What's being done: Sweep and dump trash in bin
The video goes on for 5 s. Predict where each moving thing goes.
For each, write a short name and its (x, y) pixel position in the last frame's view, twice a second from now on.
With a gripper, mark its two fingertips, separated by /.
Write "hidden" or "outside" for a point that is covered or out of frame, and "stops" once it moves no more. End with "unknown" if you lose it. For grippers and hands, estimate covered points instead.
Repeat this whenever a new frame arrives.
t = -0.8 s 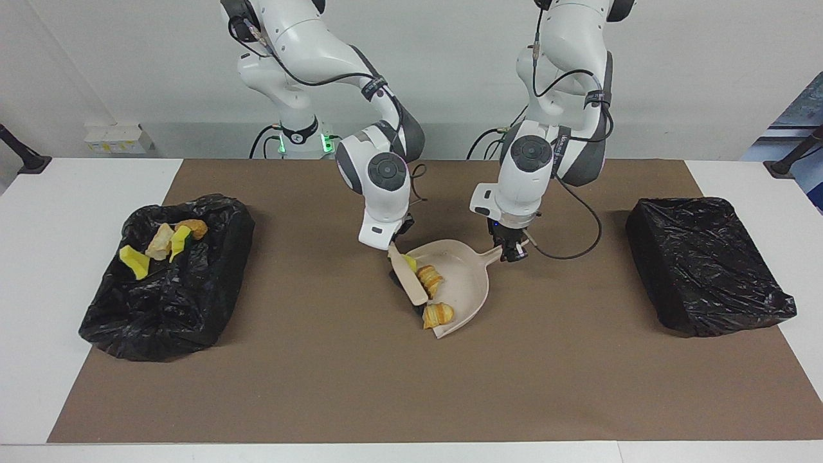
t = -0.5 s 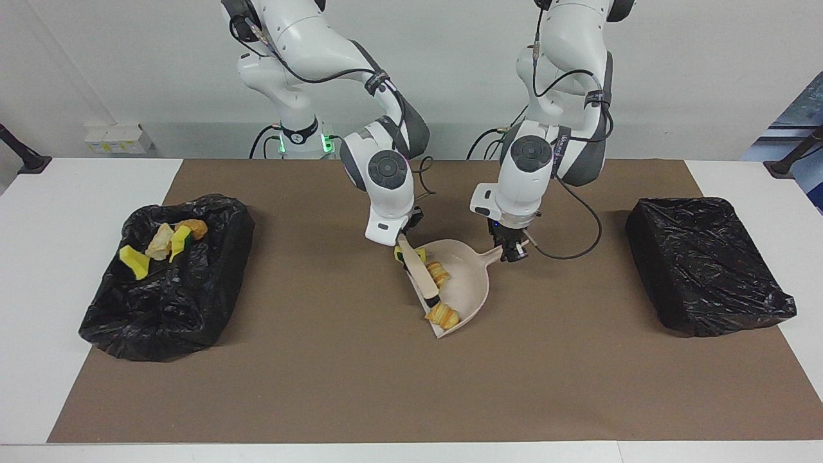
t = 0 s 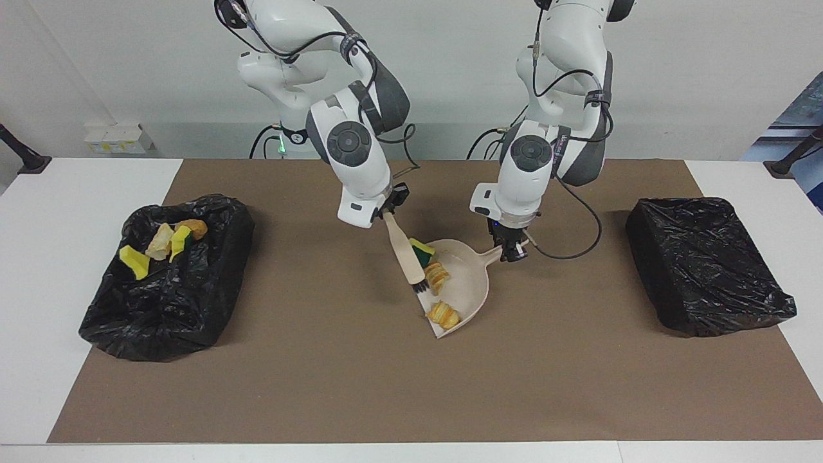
beige hand brush: (404, 251) (391, 270) (406, 273) (426, 262) (407, 251) (413, 226) (428, 200) stops
beige dustpan: (453, 282) (454, 282) (455, 283) (457, 283) (473, 282) (545, 266) (652, 244) (726, 231) (775, 224) (786, 219) (741, 221)
yellow-green sponge: (420, 252) (422, 273) (433, 275) (446, 265) (460, 266) (529, 250) (629, 228) (691, 219) (709, 220) (703, 229) hidden
toy croissant: (436, 275) (439, 276) (449, 273) (460, 270) (477, 268) (547, 254) (649, 233) (711, 219) (733, 212) (708, 213) hidden
toy croissant: (444, 315) (446, 315) (451, 314) (457, 312) (472, 311) (542, 295) (649, 271) (723, 257) (749, 250) (712, 260) (705, 260)
robot's left gripper: (498, 251)/(504, 260) (499, 251)/(505, 260) (504, 253)/(510, 262) (505, 253)/(510, 262) (522, 257)/(527, 266) (596, 242)/(602, 253) (711, 217)/(721, 226) (800, 188)/(813, 195) outside outside (811, 171)/outside
robot's right gripper: (382, 217)/(391, 213) (359, 232)/(369, 228) (377, 248)/(385, 244) (406, 231)/(414, 226) (377, 218)/(386, 214) (394, 192)/(403, 191) (420, 173)/(428, 173) (422, 175)/(429, 174) (416, 173)/(443, 172) (379, 182)/(414, 179) (316, 199)/(356, 195)

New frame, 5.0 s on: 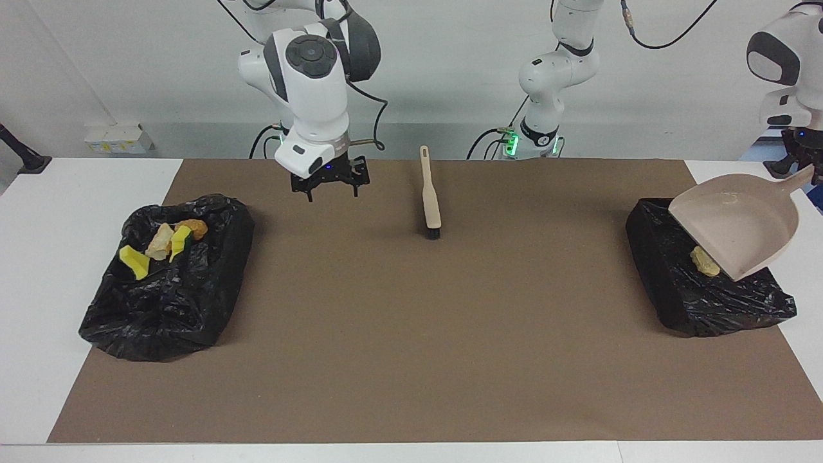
beige dustpan: (738, 221) (678, 239) (609, 272) (539, 304) (478, 325) (447, 324) stops
robot's left gripper: (807, 171)/(819, 180) (729, 188)/(742, 196) (625, 215)/(639, 220) (538, 246)/(551, 248) (470, 266)/(482, 266) (436, 269)/(448, 269) (432, 269)/(459, 269) (466, 261)/(504, 260) (559, 220)/(602, 222) (635, 160)/(684, 163) (645, 139)/(695, 143)
robot's right gripper: (313, 199)/(354, 194) (268, 203)/(311, 202) (214, 215)/(258, 218) (179, 188)/(225, 193) stops

